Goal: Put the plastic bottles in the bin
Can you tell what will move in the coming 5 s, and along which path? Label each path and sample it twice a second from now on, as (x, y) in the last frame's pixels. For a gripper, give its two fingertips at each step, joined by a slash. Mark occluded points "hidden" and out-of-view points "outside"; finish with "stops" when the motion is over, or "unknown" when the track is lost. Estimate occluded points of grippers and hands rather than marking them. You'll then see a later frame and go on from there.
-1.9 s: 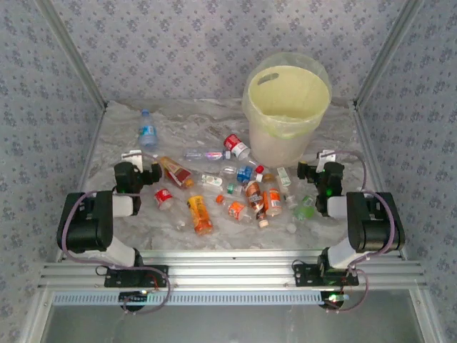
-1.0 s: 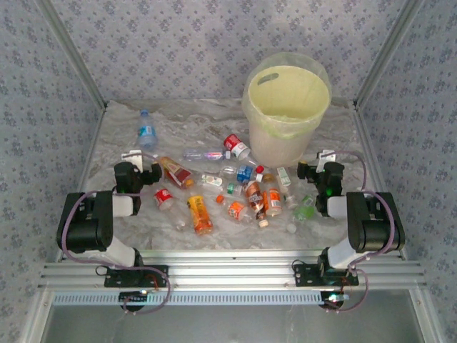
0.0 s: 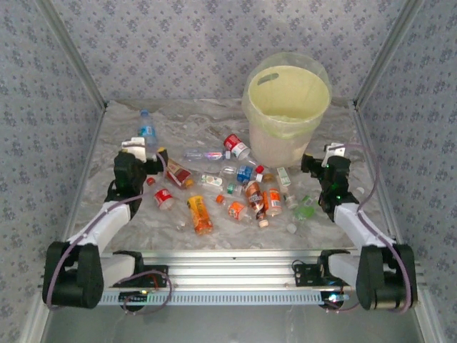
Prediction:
clear bottle with green label: (303, 211) (303, 211) (303, 211) (303, 211) (303, 211) (305, 209) (317, 194) (328, 180) (331, 154) (318, 117) (303, 99)
robot's left gripper: (135, 149)/(161, 149) (182, 132)/(206, 141) (224, 151)/(240, 171) (227, 164)/(240, 187) (229, 168)/(241, 192) (231, 169)/(243, 194) (231, 169)/(243, 194) (223, 163)/(238, 188) (220, 159)/(236, 184) stops
robot's right gripper: (309, 155)/(335, 159) (317, 173)/(341, 187) (310, 191)/(330, 204) (304, 193)/(323, 206) (300, 198)/(318, 210) (300, 198)/(316, 209) (303, 198)/(316, 207) (323, 180)/(337, 189) (331, 140)/(347, 145) (314, 101)/(332, 103) (291, 77)/(308, 74)

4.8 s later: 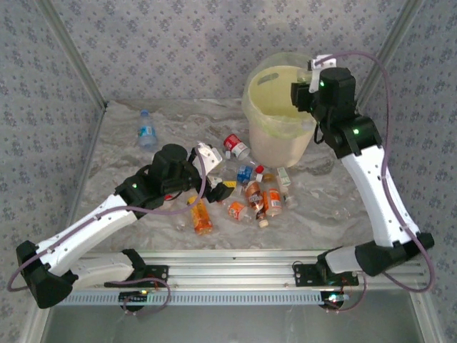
clear bottle with green label: (306, 99) (299, 101) (293, 102) (287, 104) hidden hidden hidden hidden hidden hidden hidden
robot's left gripper: (218, 157)/(234, 182) (218, 159)/(234, 183) (217, 158)/(234, 182) (217, 158)/(234, 182) (218, 158)/(234, 183) (218, 158)/(234, 183) (217, 158)/(234, 182) (216, 158)/(234, 181) (217, 158)/(234, 182) (226, 165)/(239, 190) (240, 178)/(249, 203)
robot's right gripper: (299, 85)/(317, 83) (284, 72)/(300, 69) (281, 86)/(296, 84) (276, 104)/(290, 103) (274, 118)/(287, 118) (271, 120)/(288, 120) (272, 115)/(291, 114) (279, 107)/(300, 106) (298, 118)/(323, 119) (336, 160)/(361, 170) (347, 187)/(369, 204)

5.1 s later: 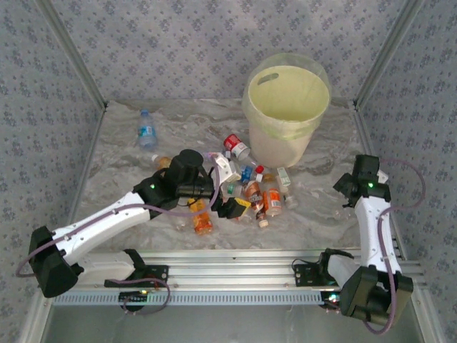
clear bottle with white cap: (348, 205) (348, 205) (348, 205) (348, 205) (348, 205) (349, 203) (350, 200) (352, 193) (349, 155) (336, 113) (306, 86)
robot's left gripper: (241, 179)/(250, 204) (241, 179)/(250, 204) (242, 181)/(251, 204) (242, 182)/(252, 205) (242, 182)/(252, 205) (241, 183)/(251, 206) (241, 183)/(251, 206) (234, 174)/(246, 196) (223, 162)/(238, 184) (217, 156)/(233, 178) (213, 153)/(230, 174)
robot's right gripper: (346, 187)/(367, 205) (342, 190)/(362, 208) (342, 190)/(360, 208) (342, 190)/(359, 208) (340, 192)/(357, 210) (339, 195)/(355, 211) (340, 196)/(352, 209) (345, 190)/(357, 202) (348, 152)/(363, 163) (324, 112)/(343, 117) (298, 91)/(317, 92)

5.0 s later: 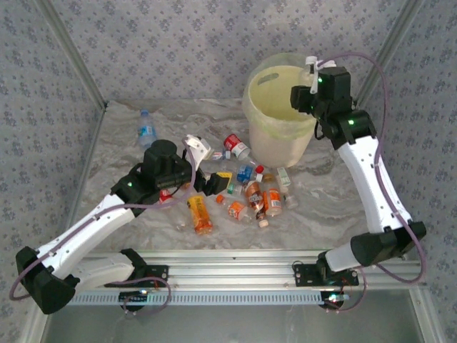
clear bottle with white cap: (306, 86) (294, 82) (288, 85) (287, 91) hidden hidden hidden hidden hidden hidden hidden
robot's left gripper: (213, 153)/(230, 174) (210, 151)/(227, 170) (210, 151)/(228, 171) (210, 151)/(228, 170) (210, 151)/(228, 170) (210, 151)/(228, 171) (211, 160)/(224, 183) (199, 183)/(212, 206) (195, 182)/(209, 205) (190, 181)/(205, 204) (188, 181)/(204, 204)
robot's right gripper: (298, 91)/(317, 92) (283, 84)/(300, 83) (278, 88)/(293, 87) (276, 97)/(292, 96) (274, 99)/(296, 98) (275, 97)/(298, 96) (270, 119)/(296, 110) (249, 176)/(267, 163) (241, 205)/(255, 194) (235, 214)/(248, 202) (232, 218)/(245, 206)

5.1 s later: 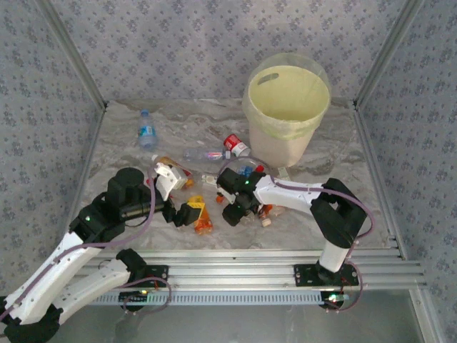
clear bottle with orange cap: (236, 209) (236, 207) (236, 205) (240, 161) (256, 109) (273, 79) (276, 98) (278, 117) hidden hidden hidden
robot's left gripper: (188, 181)/(204, 204) (188, 182)/(204, 205) (192, 176)/(209, 197) (192, 143)/(211, 161) (197, 144)/(214, 162) (203, 154)/(219, 173) (203, 157)/(219, 176) (205, 161)/(222, 180) (206, 161)/(223, 180) (208, 165)/(225, 185) (209, 167)/(225, 187)
robot's right gripper: (232, 219)/(244, 207) (232, 218)/(243, 208) (233, 214)/(243, 205) (237, 172)/(249, 165) (251, 119)/(264, 115) (267, 88)/(281, 86) (280, 100)/(294, 99) (278, 108)/(295, 108) (278, 102)/(300, 102) (271, 114)/(294, 111) (261, 169)/(278, 163)

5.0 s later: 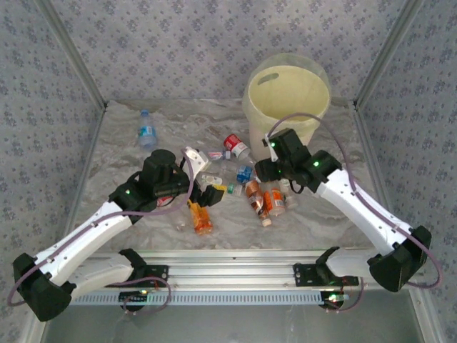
brown coffee bottle: (258, 202) (258, 202) (258, 202) (257, 202) (257, 203) (257, 203) (257, 204) (258, 200) (261, 174) (272, 125) (283, 93)
robot's left gripper: (209, 167)/(225, 187) (209, 167)/(224, 188) (207, 166)/(223, 187) (206, 165)/(222, 186) (206, 165)/(222, 186) (207, 166)/(224, 188) (207, 166)/(224, 188) (207, 166)/(224, 188) (205, 163)/(222, 185) (202, 161)/(221, 182) (202, 161)/(220, 181)
robot's right gripper: (261, 168)/(279, 163) (253, 194)/(268, 189) (249, 196)/(264, 191) (248, 199)/(263, 194) (250, 202)/(265, 197) (250, 204)/(264, 199) (250, 205)/(263, 200) (251, 202)/(263, 197) (253, 179)/(265, 175) (263, 125)/(277, 121) (275, 93)/(290, 91)

